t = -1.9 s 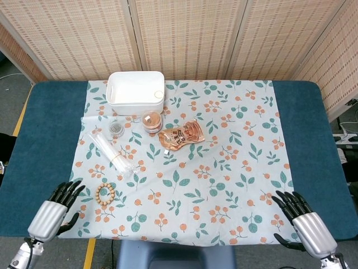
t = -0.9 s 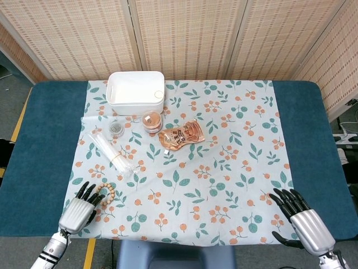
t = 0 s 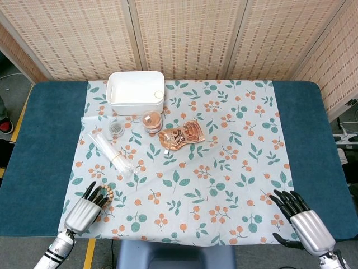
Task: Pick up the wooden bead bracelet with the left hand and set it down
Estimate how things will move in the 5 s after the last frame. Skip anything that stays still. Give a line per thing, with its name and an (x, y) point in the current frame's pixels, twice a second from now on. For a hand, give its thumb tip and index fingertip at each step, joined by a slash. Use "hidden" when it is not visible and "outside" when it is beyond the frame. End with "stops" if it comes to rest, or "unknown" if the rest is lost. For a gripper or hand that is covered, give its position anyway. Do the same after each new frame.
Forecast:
wooden bead bracelet: (104, 196) (104, 197) (102, 197) (98, 191) (92, 176) (94, 165) (97, 161) (85, 156) (84, 155) (85, 159) (90, 163)
left robot hand: (101, 210)/(107, 198) (102, 206)/(106, 199) (102, 203)/(105, 198) (102, 195)/(105, 190) (96, 177)/(99, 171) (96, 164)/(97, 165) (99, 156)/(102, 169) (91, 151)/(99, 163) (88, 151)/(98, 161) (74, 151)/(91, 168) (84, 157)/(94, 174)

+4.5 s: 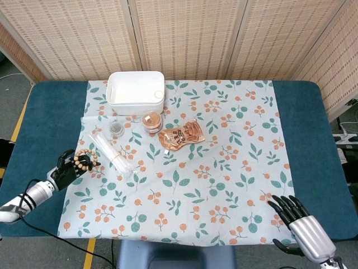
wooden bead bracelet: (86, 159) (91, 163) (94, 167) (97, 171) (102, 172) (104, 173) (105, 174) (105, 177) (106, 178) (112, 179) (116, 180)
left robot hand: (73, 151)/(90, 168) (85, 158)/(94, 174) (90, 163)/(98, 179) (95, 168)/(103, 183) (102, 171)/(111, 184) (105, 172)/(116, 183) (103, 169)/(115, 183) (102, 170)/(114, 185) (106, 173)/(114, 186) (110, 174)/(118, 183) (114, 177)/(121, 180)

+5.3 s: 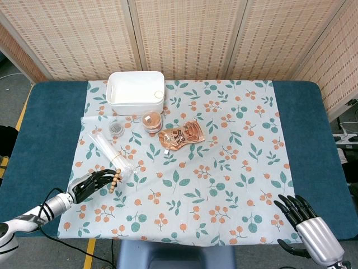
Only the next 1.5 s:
wooden bead bracelet: (115, 181) (114, 191) (118, 197) (118, 197)
left robot hand: (113, 178)/(120, 181) (111, 187)/(116, 192) (111, 198)/(120, 189) (84, 205)/(90, 178)

